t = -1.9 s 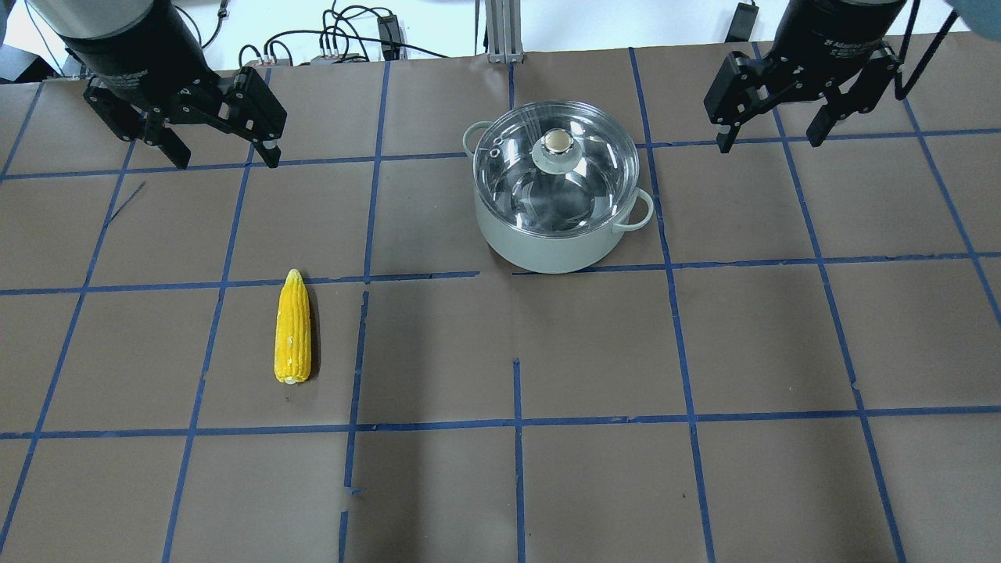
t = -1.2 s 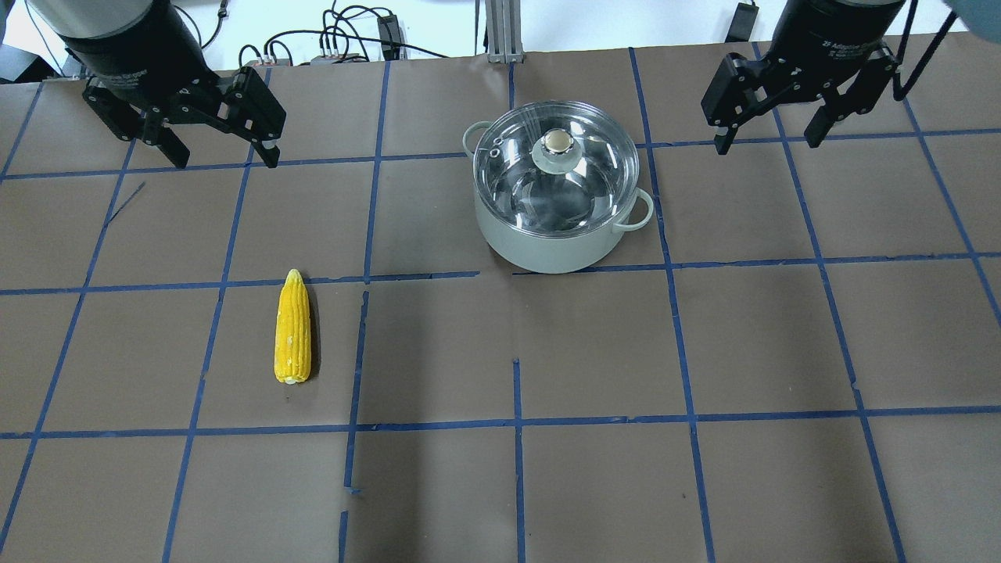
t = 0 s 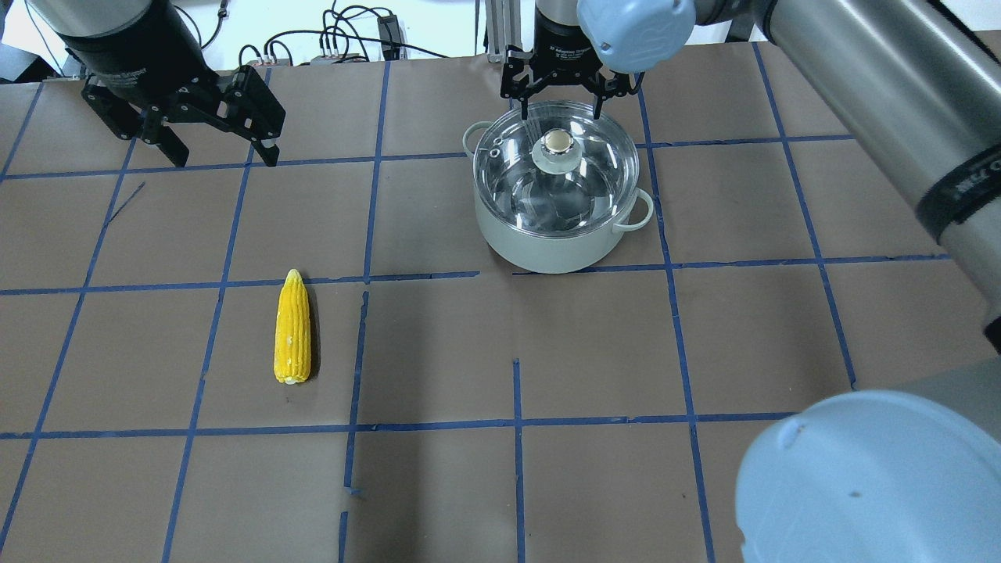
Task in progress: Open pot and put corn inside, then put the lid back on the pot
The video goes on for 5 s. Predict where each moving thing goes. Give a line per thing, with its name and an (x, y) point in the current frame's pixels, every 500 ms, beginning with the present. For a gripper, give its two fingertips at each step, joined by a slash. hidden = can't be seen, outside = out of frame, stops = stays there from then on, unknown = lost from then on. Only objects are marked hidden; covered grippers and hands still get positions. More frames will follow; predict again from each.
glass pot lid: (557, 167) (557, 167) (557, 167) (557, 167) (563, 161) (569, 155) (592, 142) (659, 121) (701, 128) (725, 132) (745, 135)
robot's left gripper: (188, 160)/(272, 159) (186, 160)/(270, 160) (185, 161)/(270, 161) (186, 161)/(271, 161) (186, 161)/(270, 161) (184, 163)/(269, 163) (196, 210)/(275, 209) (235, 283)/(300, 282) (234, 337)/(291, 331) (259, 339)/(313, 334) (262, 336)/(314, 332)
robot's right gripper: (529, 114)/(595, 114) (531, 133)/(592, 136) (531, 139)/(591, 141) (533, 142)/(589, 144) (544, 145)/(577, 147) (545, 135)/(578, 137) (576, 113)/(613, 115) (643, 85)/(686, 88) (692, 88)/(738, 91) (708, 92)/(755, 95) (738, 94)/(785, 97)

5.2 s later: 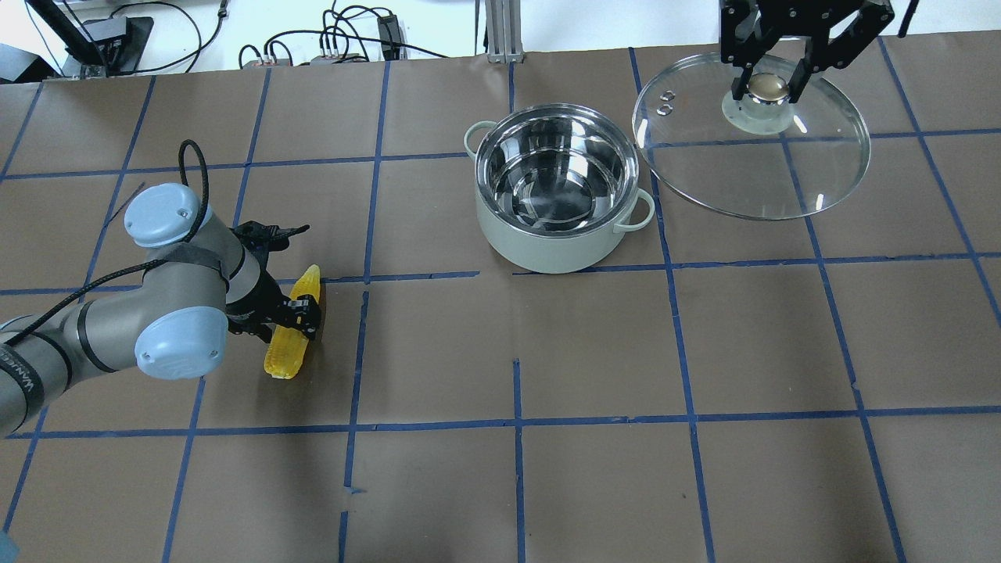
glass pot lid: (752, 136) (749, 136) (748, 136) (748, 137) (748, 138) (748, 138) (748, 140) (748, 141) (748, 141) (748, 141) (682, 140)
yellow corn cob: (292, 324) (296, 302) (327, 234) (410, 189) (489, 167) (546, 167) (545, 179) (543, 189) stops
robot's left gripper: (265, 334)/(312, 331) (280, 317)/(304, 315) (310, 243)/(336, 241) (394, 183)/(420, 175) (483, 157)/(505, 142) (526, 163)/(539, 153) (525, 179)/(540, 168) (508, 182)/(555, 149) (456, 166)/(511, 138) (321, 166)/(390, 154) (224, 182)/(305, 182)
robot's right gripper: (739, 96)/(786, 99) (737, 97)/(784, 100) (735, 97)/(783, 100) (735, 97)/(783, 100) (735, 98)/(783, 101) (735, 98)/(782, 101) (735, 101)/(783, 104) (735, 102)/(783, 105) (735, 102)/(782, 105) (735, 102)/(782, 105) (696, 96)/(743, 99)

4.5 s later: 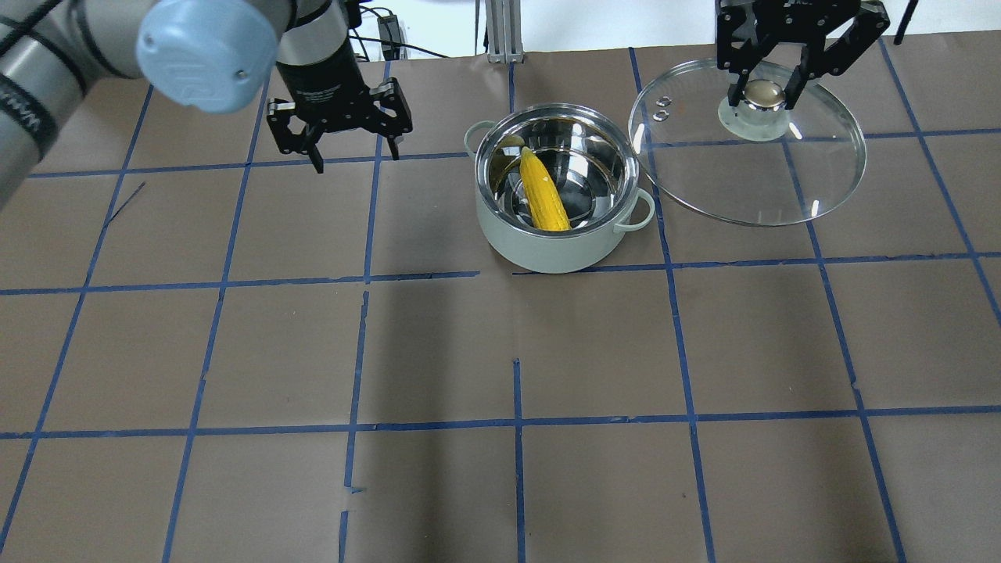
glass pot lid: (748, 141) (682, 140) (629, 143) (598, 153) (571, 162) (566, 164) stops
robot's left gripper: (321, 166)/(390, 154) (224, 182)/(305, 182) (206, 179)/(291, 182) (190, 173)/(275, 171) (182, 174)/(267, 168) (183, 174)/(268, 168) (184, 176)/(269, 170) stops
robot's right gripper: (735, 102)/(782, 105) (696, 96)/(743, 99) (598, 113)/(638, 114) (574, 126)/(609, 126) (557, 138)/(591, 137) (553, 140)/(587, 140) (552, 141)/(586, 141) (548, 143)/(581, 142) stops

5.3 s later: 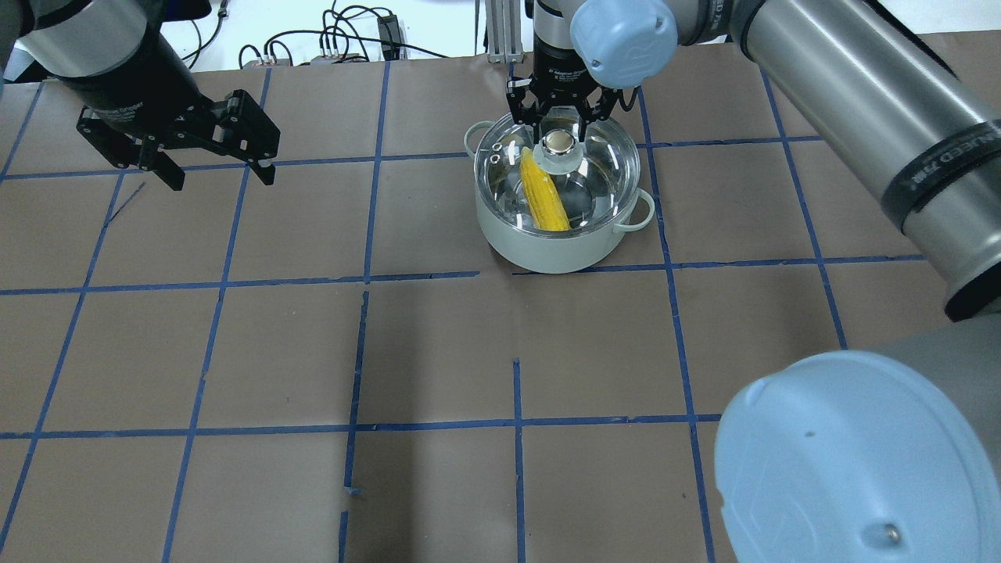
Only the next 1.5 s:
robot's right gripper: (540, 139)/(580, 137) (570, 93)/(627, 92) (676, 97)/(755, 95) (692, 132)/(771, 130)

